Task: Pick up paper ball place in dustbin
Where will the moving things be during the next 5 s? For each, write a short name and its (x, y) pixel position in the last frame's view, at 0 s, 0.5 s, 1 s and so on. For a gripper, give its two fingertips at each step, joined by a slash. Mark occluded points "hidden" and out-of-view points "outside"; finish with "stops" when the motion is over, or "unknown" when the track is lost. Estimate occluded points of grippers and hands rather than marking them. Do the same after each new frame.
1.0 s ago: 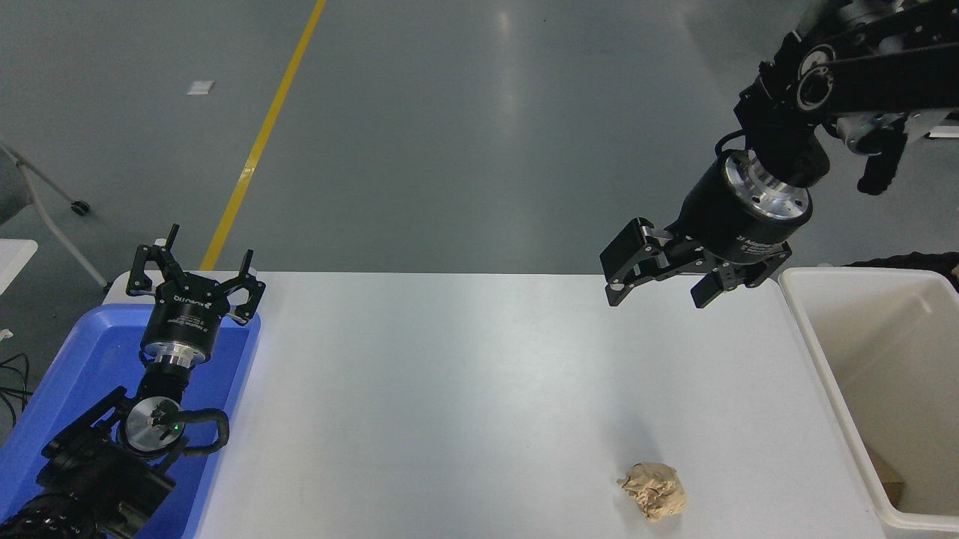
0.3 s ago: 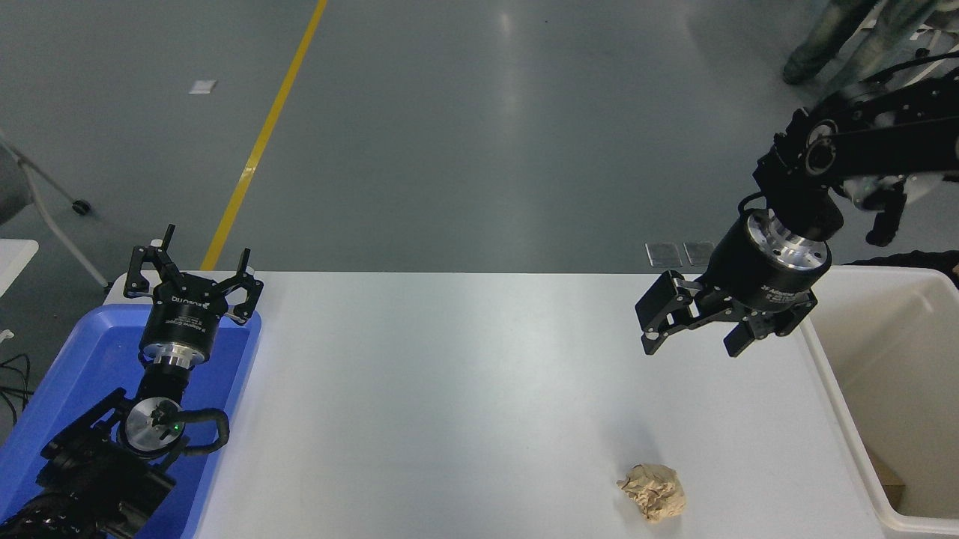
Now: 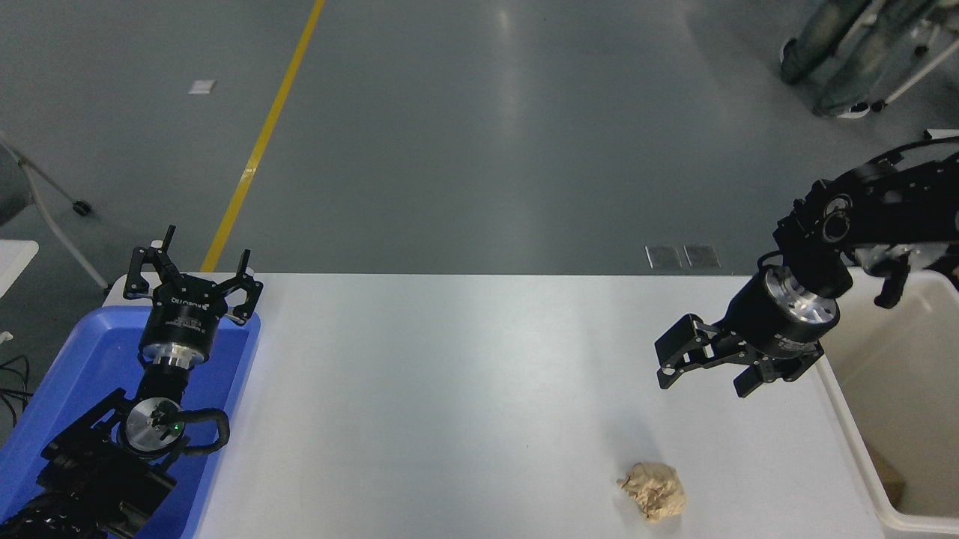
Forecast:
crumpled brown paper ball: (653, 491) (653, 491) (653, 491) (653, 488) (684, 427) (746, 320) (820, 265) (879, 291) (925, 338) (888, 380) (894, 382)
robot's right gripper: (668, 383)/(739, 392) (665, 446)/(727, 461) (640, 470)/(698, 490) (651, 489)/(651, 489) (682, 432)/(682, 432) (758, 293)/(758, 293) (803, 259)/(803, 259) (904, 276)/(904, 276) (932, 329)/(932, 329) (871, 358)/(927, 399) (879, 354)/(933, 398)

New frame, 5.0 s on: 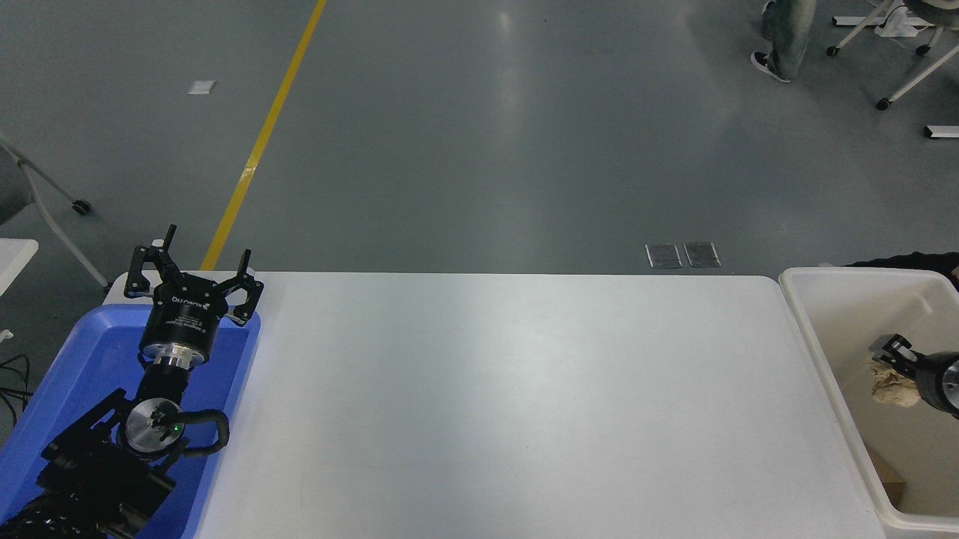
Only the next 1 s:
robot's right gripper: (880, 354)/(934, 398) (829, 304)/(888, 335) (695, 304)/(764, 315)

